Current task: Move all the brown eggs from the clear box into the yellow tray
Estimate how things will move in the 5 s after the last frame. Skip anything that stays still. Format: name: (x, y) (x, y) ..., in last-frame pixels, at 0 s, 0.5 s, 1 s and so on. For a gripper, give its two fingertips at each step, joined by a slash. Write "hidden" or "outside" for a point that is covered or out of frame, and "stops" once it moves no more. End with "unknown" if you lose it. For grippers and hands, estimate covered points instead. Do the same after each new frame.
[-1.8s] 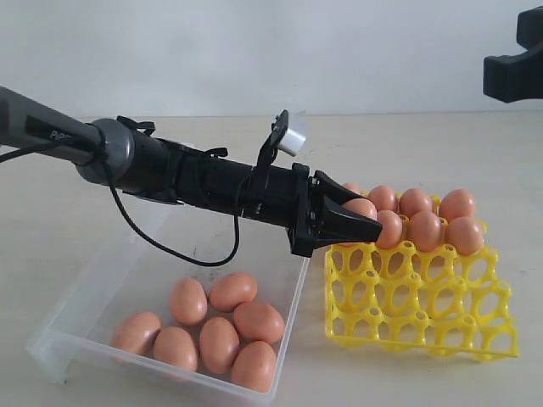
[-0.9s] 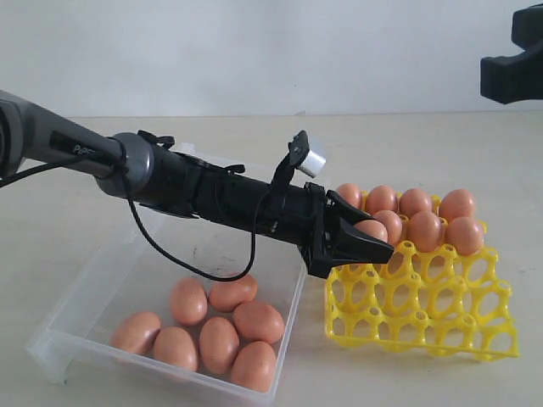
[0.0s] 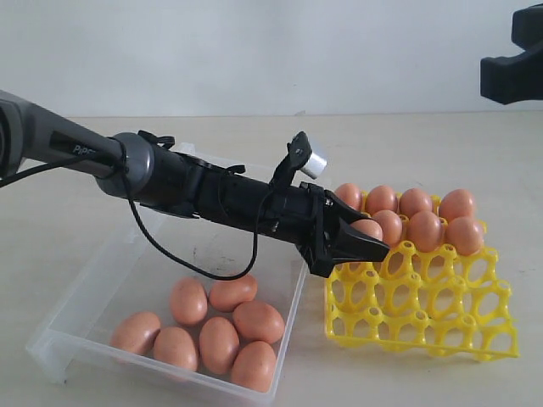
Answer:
brown egg: (365, 235) (346, 252) stops
brown egg: (232, 292) (232, 292) (232, 292) (232, 292) (232, 292) (232, 292) (229, 287) (242, 231) (323, 178) (387, 190) (395, 215)
brown egg: (188, 301) (188, 301) (188, 301) (188, 301) (188, 301) (188, 301) (190, 301) (207, 291) (239, 271) (278, 248) (294, 238)
robot's left gripper: (374, 231)/(385, 254) (369, 225)/(384, 252) (363, 154)/(365, 157) (187, 223)/(188, 225) (210, 227)/(228, 256) (229, 255)/(246, 284) (232, 274)/(249, 302) (240, 242)/(257, 265) (357, 146)/(372, 172) (399, 190)/(410, 216) (403, 205)/(414, 230)
robot's right gripper: (523, 23)/(523, 23) (523, 23)/(523, 23) (523, 23)/(523, 23) (516, 27)/(516, 27) (505, 40)/(506, 40) stops

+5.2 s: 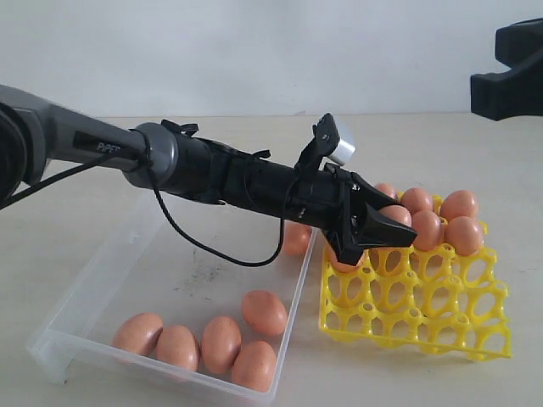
brown egg: (393, 221) (389, 237) (386, 254) stops
brown egg: (294, 237) (294, 240) (294, 242) (294, 242) (294, 242) (293, 242) (293, 243) (293, 244) (290, 242) (292, 232) (363, 219)
robot's left gripper: (402, 213)/(413, 238) (406, 227)/(417, 253) (403, 225)/(417, 254) (401, 180)/(415, 207) (248, 165)/(253, 169) (250, 195)/(284, 200) (267, 224)/(302, 221) (281, 232)/(315, 228) (278, 239)/(308, 238) (287, 226)/(312, 228) (333, 154)/(356, 158)
robot's right gripper: (505, 41)/(506, 41) (505, 41)/(506, 41) (504, 43)/(504, 43) (505, 43)/(505, 43) (504, 46)/(504, 45) (500, 52)/(500, 52) stops

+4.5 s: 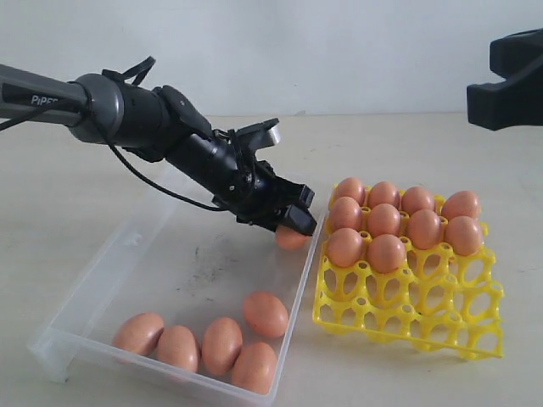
brown egg: (292, 232) (363, 219) (434, 205) (433, 224) (440, 231) (445, 237) (441, 236) stops
robot's left gripper: (287, 226)/(312, 228) (333, 154)/(356, 158) (433, 193)/(449, 218) (431, 208)/(446, 233) (431, 218)/(446, 242) (439, 224)/(453, 252) (438, 223)/(451, 251) stops

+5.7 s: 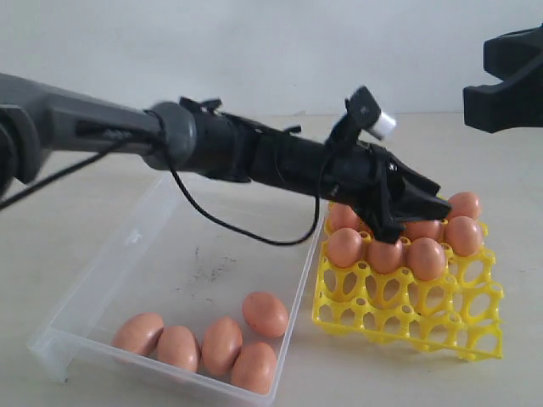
brown egg: (266, 314) (266, 314) (266, 314) (266, 314) (266, 314) (268, 312) (295, 278) (413, 157) (451, 206) (490, 229) (494, 244)
robot's left gripper: (435, 187)/(446, 205) (207, 188)/(208, 190) (255, 261)/(254, 264) (288, 265)/(277, 298) (290, 267)/(275, 314) (285, 299)/(273, 341) (287, 261)/(283, 296) (429, 142)/(444, 179) (469, 198)/(479, 229) (510, 218)/(520, 251) (507, 232)/(519, 264)
robot's right gripper: (494, 53)/(494, 53) (494, 53)/(494, 53) (495, 60)/(495, 60) stops

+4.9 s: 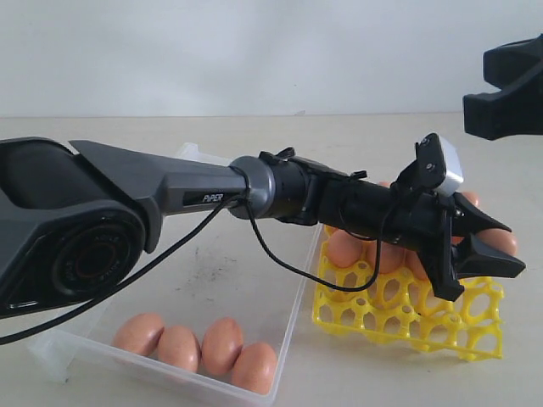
brown egg: (494, 244) (494, 244) (494, 244) (485, 251) (477, 258) (468, 265) stops
brown egg: (221, 345) (221, 345) (221, 345) (221, 345) (221, 345) (221, 345) (221, 345) (221, 345) (221, 345) (221, 345) (232, 336)
brown egg: (137, 336) (137, 336) (137, 336) (137, 336) (137, 336) (137, 336) (137, 336) (137, 336) (137, 336) (137, 336) (125, 332)
robot's left gripper: (508, 233)/(520, 264) (507, 232)/(519, 264) (506, 232)/(519, 264) (499, 225)/(515, 257) (469, 167)/(470, 169) (219, 129)/(221, 131) (118, 158)/(122, 160) (93, 206)/(96, 207) (83, 219)/(86, 220) (85, 217)/(88, 218) (86, 215)/(89, 216)
robot's right gripper: (494, 64)/(494, 64) (493, 64)/(494, 64) (493, 64)/(494, 64) (493, 64)/(494, 64) (461, 55)/(461, 55) (409, 166)/(409, 166) (279, 240)/(279, 240) (160, 300)/(190, 288) (193, 328)/(234, 312) (203, 320)/(244, 306) (204, 353)/(245, 340)

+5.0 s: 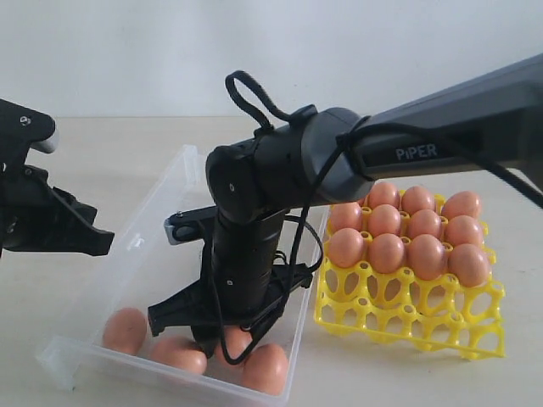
brown egg: (232, 341) (220, 271) (239, 202) (309, 188) (332, 209) (337, 242) (342, 269) (338, 252) (331, 247) (333, 249) (334, 250)
brown egg: (178, 358) (191, 350) (222, 334) (267, 317) (280, 312) stops
brown egg: (125, 332) (132, 325) (136, 328) (141, 341) (166, 349) (197, 355) (224, 360) stops
robot's left gripper: (86, 215)/(89, 216) (86, 215)/(89, 216) (91, 206)/(94, 207) (92, 202)/(96, 204) (99, 188)/(102, 190) (102, 181)/(105, 182) (105, 174)/(108, 175) stops
robot's right gripper: (204, 353)/(245, 340) (208, 317)/(239, 298) (189, 205)/(225, 186) (293, 194)/(326, 181) (365, 220)/(400, 212) (329, 253)/(360, 240) (323, 251)/(354, 239) (324, 275)/(353, 257) (314, 265)/(338, 239) (315, 263)/(342, 245) (316, 264)/(345, 248)

